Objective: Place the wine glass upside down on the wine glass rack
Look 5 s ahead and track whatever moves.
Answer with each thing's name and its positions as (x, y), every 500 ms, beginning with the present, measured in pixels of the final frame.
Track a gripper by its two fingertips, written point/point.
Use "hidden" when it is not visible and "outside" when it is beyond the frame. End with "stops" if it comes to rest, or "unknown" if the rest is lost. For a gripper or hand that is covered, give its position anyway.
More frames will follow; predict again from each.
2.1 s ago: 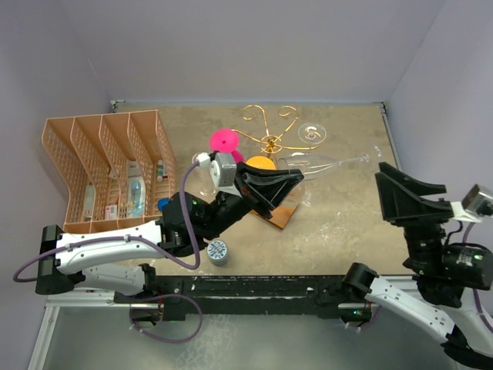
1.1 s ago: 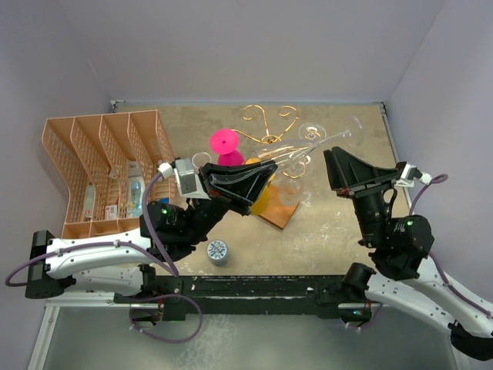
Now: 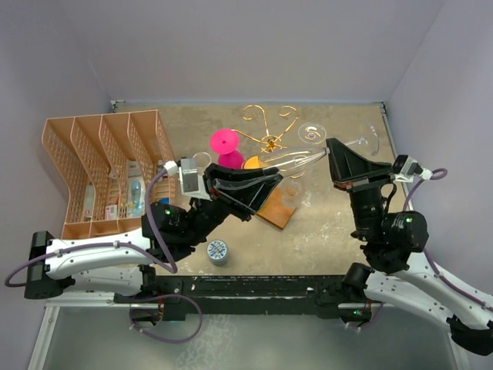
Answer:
clear champagne flute: (312, 155) (318, 160) (314, 177) (299, 191) (286, 196) (278, 195) (272, 195) (266, 194) (247, 185) (212, 170) (187, 156)
robot's left gripper: (277, 169)/(280, 174) (248, 171)/(256, 179) (242, 171)/(250, 176) (261, 174)/(267, 176) (276, 172)/(282, 172) (277, 175)/(281, 173) (272, 172)/(272, 171) (262, 171)/(262, 170) (239, 163)/(239, 162) (203, 151)/(203, 151) (175, 140)/(175, 140)
robot's right gripper: (328, 138)/(328, 138) (336, 140)/(336, 139) (315, 163)/(316, 161) (290, 181)/(291, 180) (276, 189)/(277, 188) (266, 189)/(267, 188) (263, 190)/(263, 188) (258, 196)/(260, 188) (264, 210)/(270, 180) (270, 205)/(278, 174) (274, 201)/(283, 169)

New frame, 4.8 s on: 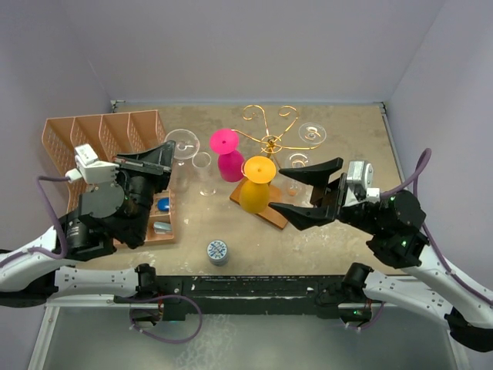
clear champagne flute: (182, 159) (197, 150) (207, 125) (229, 116) (239, 120) (248, 124) (257, 126) (256, 119) (252, 122) (247, 126) (247, 127)
robot's left gripper: (174, 142)/(174, 141) (188, 135)/(189, 134) (196, 106)/(197, 105) (220, 98)/(220, 97) (234, 105)/(234, 104) (242, 108)/(242, 108) (251, 105)/(252, 104) (250, 99)/(250, 99) (244, 101)/(244, 101) (238, 108)/(239, 107) (232, 112)/(235, 109)
robot's right gripper: (269, 201)/(278, 170) (275, 202)/(283, 169) (276, 205)/(284, 172) (282, 207)/(289, 173) (281, 203)/(289, 171) (280, 200)/(289, 169) stops

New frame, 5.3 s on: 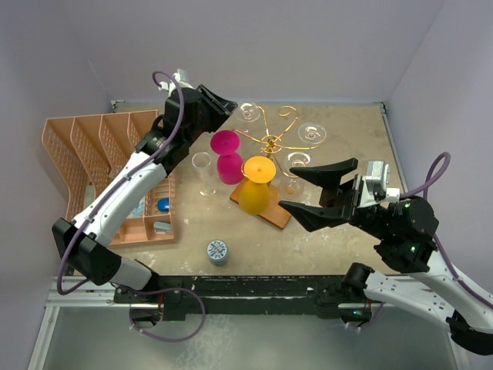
clear wine glass: (204, 172) (204, 172) (204, 172) (203, 170) (198, 165) (194, 159) (180, 143) (148, 109) (161, 87) (178, 74) (189, 74)
robot's left gripper: (229, 110)/(234, 104) (192, 109)/(203, 101) (183, 156)/(196, 153) (187, 166)/(196, 164) (193, 160)/(195, 160) (189, 160)/(190, 160) (160, 138)/(161, 137) (122, 118)/(123, 118) (131, 99)/(132, 99) (143, 90)/(144, 90) (159, 87)/(159, 87)
robot's right gripper: (279, 199)/(289, 168) (280, 199)/(291, 168) (281, 196)/(292, 169) (283, 197)/(295, 170) (285, 198)/(297, 171) (286, 198)/(298, 171) (265, 189)/(275, 165) (251, 161)/(259, 138) (237, 97)/(244, 93) (220, 75)/(225, 80) (210, 58)/(211, 62)

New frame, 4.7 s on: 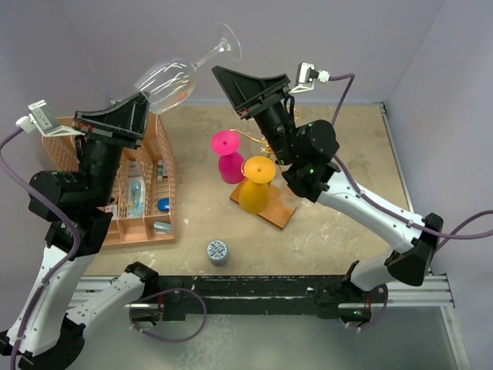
clear wine glass: (183, 73) (191, 74) (194, 77) (194, 87) (202, 112) (215, 125) (205, 144) (197, 159) (194, 163) (192, 164) (187, 152)
robot's left gripper: (148, 88)/(148, 88) (157, 88)/(157, 88) (157, 91)/(157, 91) (153, 103)/(157, 103) (125, 146)/(134, 146) (133, 140)/(137, 142) (164, 133)/(165, 129) (174, 141)/(176, 136) (178, 145)/(180, 141) (181, 144)/(181, 144) (178, 133)/(178, 132)
robot's right gripper: (216, 67)/(219, 72) (209, 58)/(210, 62) (206, 60)/(206, 62) (200, 64)/(200, 64) (203, 90)/(203, 89) (217, 113)/(217, 113) (196, 146)/(196, 146) (189, 163)/(190, 162) (188, 162)/(188, 161) (185, 163)/(185, 162) (186, 167)/(196, 143)

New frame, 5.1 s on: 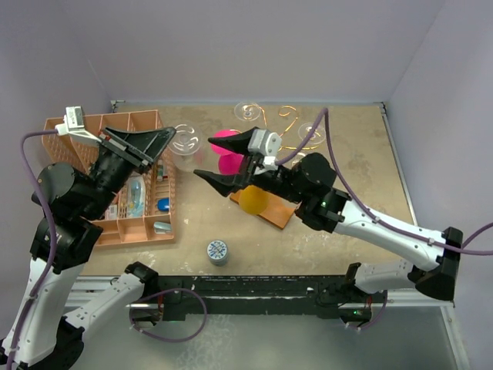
clear wine glass: (186, 147) (201, 111) (228, 71) (266, 77) (273, 86) (277, 102) (276, 111) (275, 118) (277, 125) (281, 124) (286, 124)
robot's left gripper: (174, 127)/(174, 127) (187, 88)/(187, 87) (225, 49)/(225, 49) (260, 53)/(260, 53) (267, 65)/(268, 65) (274, 83)/(274, 82) (274, 92)/(274, 91) (272, 101)/(272, 100) (274, 104)/(274, 104) (277, 104)/(277, 104) (287, 103)/(288, 103)
robot's right gripper: (196, 168)/(209, 139) (228, 172)/(244, 141) (261, 174)/(278, 142) (270, 179)/(286, 148) (277, 178)/(293, 147) stops

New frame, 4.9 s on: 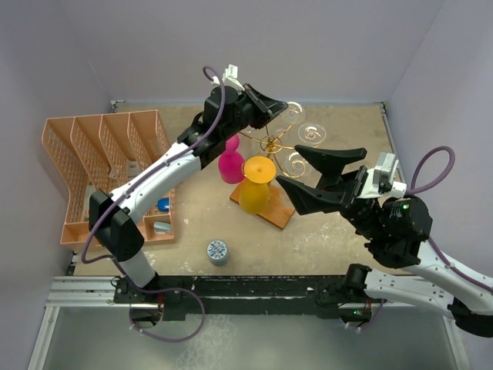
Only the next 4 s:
clear wine glass: (286, 125) (291, 116) (288, 116) (280, 120) (276, 122) (278, 124) stops
robot's left gripper: (286, 105)/(286, 105) (292, 96)/(292, 95) (289, 95)/(289, 94) (283, 98)/(284, 98) (277, 99)/(278, 99) (273, 105)/(276, 102) (268, 103)/(274, 98) (254, 96)/(263, 91) (170, 145)/(184, 142)
robot's right gripper: (277, 174)/(294, 146) (283, 173)/(300, 145) (284, 173)/(301, 145) (284, 173)/(301, 146) (284, 173)/(301, 146) (284, 173)/(301, 145) (285, 173)/(301, 145) (280, 172)/(296, 146) (295, 163)/(317, 150)

